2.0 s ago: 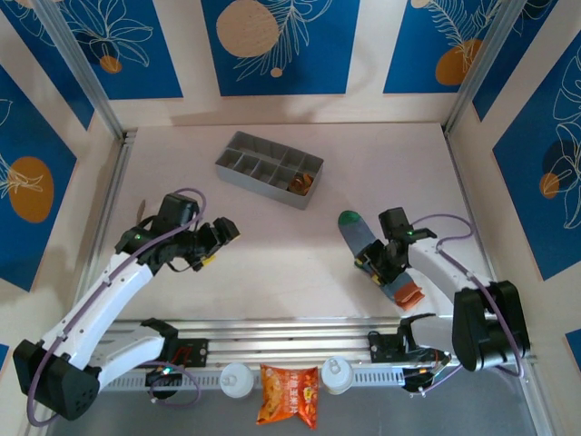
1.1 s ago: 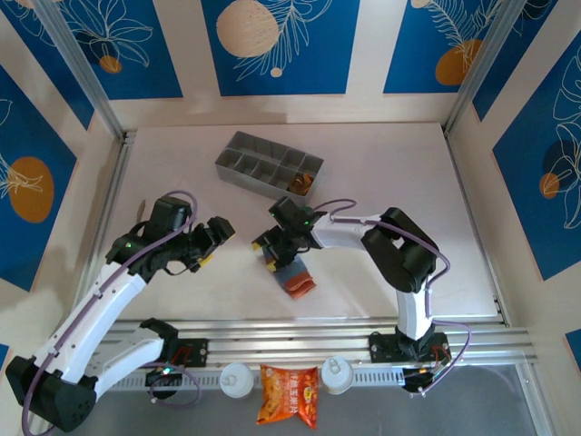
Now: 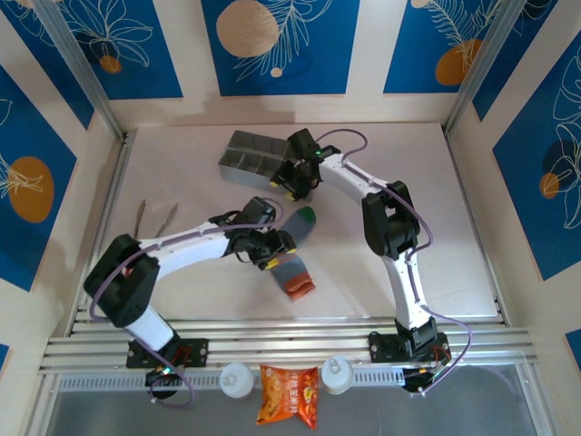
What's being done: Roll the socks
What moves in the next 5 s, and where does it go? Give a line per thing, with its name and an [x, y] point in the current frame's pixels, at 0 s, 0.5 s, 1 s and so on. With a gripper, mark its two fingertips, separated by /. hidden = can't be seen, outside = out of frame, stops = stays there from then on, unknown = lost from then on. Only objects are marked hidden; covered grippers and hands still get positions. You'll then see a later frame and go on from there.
blue socks with orange cuffs: [289, 253] [273, 252] [257, 250] [241, 248] [241, 248] [241, 248] [241, 249] [241, 246] [242, 242] [242, 238] [242, 236]
robot's left gripper: [278, 262]/[293, 251] [289, 270]/[303, 262] [268, 277]/[282, 269] [241, 269]/[255, 259] [233, 250]/[247, 235] [222, 299]/[233, 280] [226, 306]/[234, 289] [230, 302]/[234, 294] [219, 300]/[228, 277] [220, 294]/[227, 273] [228, 282]/[233, 262]
robot's right gripper: [275, 185]/[286, 194] [280, 200]/[293, 208] [263, 226]/[276, 232] [231, 213]/[245, 217] [264, 198]/[278, 195] [258, 299]/[255, 276] [253, 306]/[248, 288] [248, 295]/[248, 294] [245, 288]/[245, 288] [245, 278]/[245, 278] [246, 277]/[246, 277]

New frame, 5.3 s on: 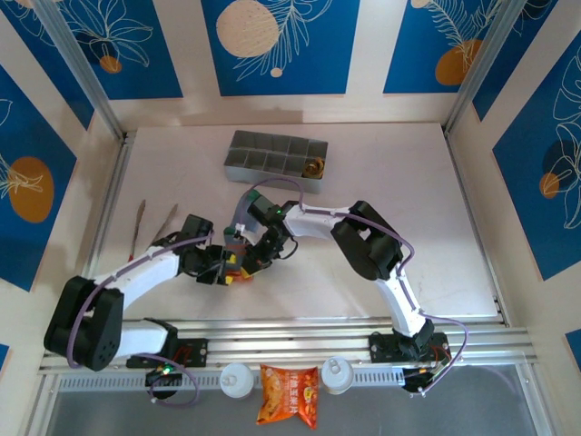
robot's left gripper: [231, 277]/[234, 264] [231, 276]/[231, 275] [230, 276]/[230, 275] [229, 275]/[230, 275] [229, 275]/[229, 275] [228, 276]/[228, 275] [223, 268]/[224, 264] [222, 269]/[224, 266] [216, 276]/[218, 271] [212, 279]/[214, 273] [213, 286]/[216, 276]
robot's right gripper: [246, 275]/[246, 275] [247, 274]/[252, 271] [246, 284]/[252, 269] [239, 276]/[244, 265] [241, 281]/[248, 268] [235, 273]/[239, 266] [241, 267]/[241, 267] [242, 271]/[250, 259] [245, 300]/[247, 271] [243, 282]/[243, 281] [242, 283]/[242, 283]

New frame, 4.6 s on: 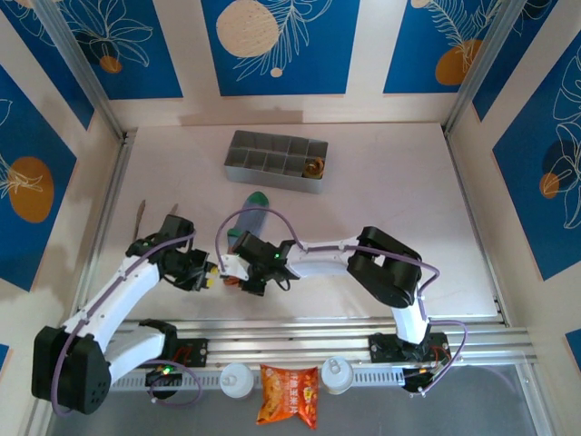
robot's left gripper: [212, 280]/[214, 274] [214, 290]/[219, 275] [227, 290]/[232, 268] [233, 286]/[235, 271] [235, 284]/[236, 275] [234, 286]/[235, 285] stops
robot's right gripper: [242, 281]/[243, 281] [243, 282]/[243, 282] [243, 282]/[243, 282] [243, 282]/[243, 282] [243, 282]/[243, 282] [247, 293]/[253, 282] [248, 297]/[251, 275] [239, 292]/[239, 278] [238, 284]/[239, 276] [246, 286]/[247, 275] [245, 289]/[248, 276]

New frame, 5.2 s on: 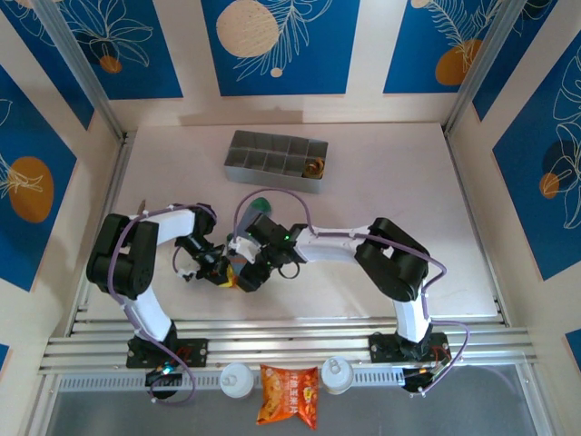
robot's left gripper: [230, 284]/[231, 283] [231, 284]/[231, 283] [231, 284]/[232, 283] [231, 284]/[231, 283] [231, 284]/[231, 283] [231, 283]/[231, 283] [229, 281]/[229, 279] [212, 267]/[221, 246] [212, 267]/[228, 254] [217, 271]/[226, 258] [222, 269]/[229, 258]
robot's right gripper: [241, 286]/[247, 274] [247, 274]/[266, 274] [236, 281]/[255, 281] [241, 284]/[255, 283] [244, 278]/[249, 278] [239, 283]/[249, 281] [242, 278]/[242, 278] [243, 273]/[243, 273] stops

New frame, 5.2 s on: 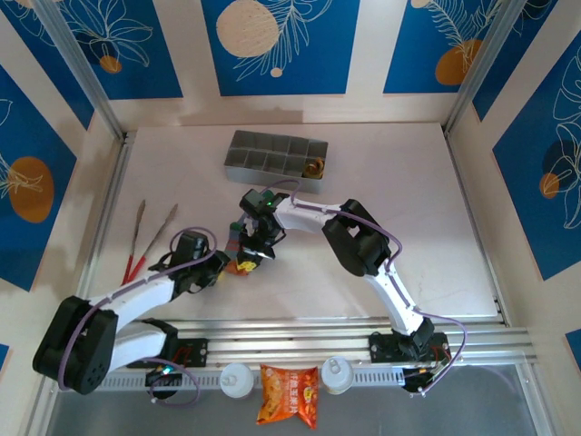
blue socks with orange cuffs: [247, 234] [247, 237] [248, 239] [248, 241] [247, 243] [242, 252] [237, 264] [235, 268] [237, 266] [241, 263] [242, 260]
robot's left gripper: [223, 270]/[228, 262] [228, 263]/[228, 262] [228, 271]/[228, 270] [227, 279]/[227, 278] [226, 280]/[226, 280] [215, 289]/[226, 271] [208, 289]/[218, 269] [204, 294]/[211, 280] [203, 303]/[211, 284] [216, 305]/[223, 280] [218, 295]/[224, 270]
robot's right gripper: [242, 269]/[243, 269] [241, 267]/[246, 268] [257, 271]/[266, 260] [243, 291]/[242, 273] [240, 284]/[240, 279] [235, 289]/[235, 289] [226, 297]/[226, 296] [226, 298]/[226, 298] [226, 290]/[226, 290] [232, 283]/[232, 283] [235, 288]/[235, 288]

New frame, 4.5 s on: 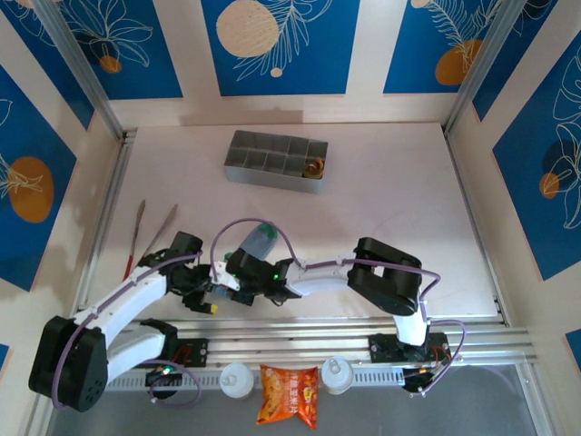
robot's left gripper: [216, 305]/[223, 280] [219, 295]/[224, 270] [222, 298]/[228, 277] [225, 301]/[229, 290] [228, 301]/[229, 300] [232, 303]/[233, 302] [234, 303]/[234, 302] [232, 303]/[234, 298] [215, 292]/[223, 273] [221, 290]/[226, 282] [227, 291]/[227, 291]
robot's right gripper: [232, 283]/[232, 283] [235, 288]/[235, 288] [236, 291]/[236, 291] [234, 294]/[234, 294] [235, 302]/[239, 291] [235, 302]/[241, 289] [237, 302]/[242, 292] [241, 297]/[242, 296] [239, 292]/[239, 292] stops

